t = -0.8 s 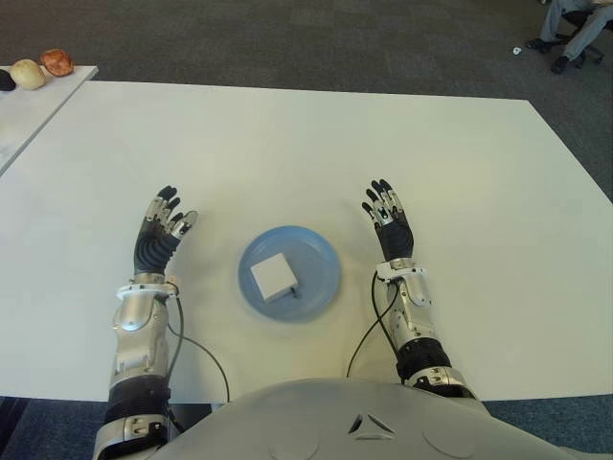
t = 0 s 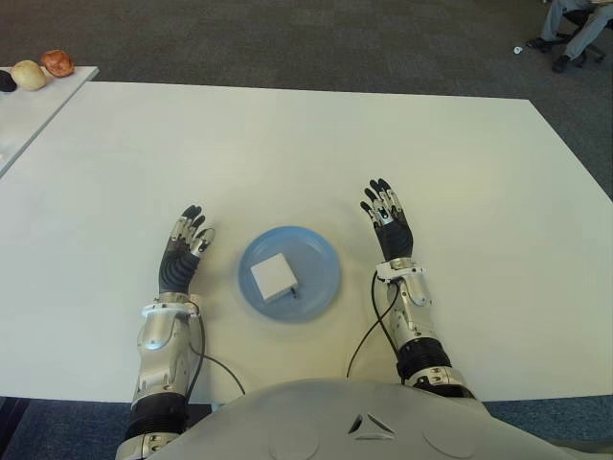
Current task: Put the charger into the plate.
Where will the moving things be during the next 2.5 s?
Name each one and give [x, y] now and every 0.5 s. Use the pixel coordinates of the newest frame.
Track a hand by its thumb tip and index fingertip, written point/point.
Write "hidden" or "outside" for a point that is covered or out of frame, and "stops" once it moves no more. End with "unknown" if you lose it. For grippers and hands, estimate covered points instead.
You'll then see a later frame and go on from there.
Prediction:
hand on the left: [212, 230]/[194, 206] [221, 232]/[204, 206] [233, 228]/[216, 202] [237, 224]/[221, 197] stops

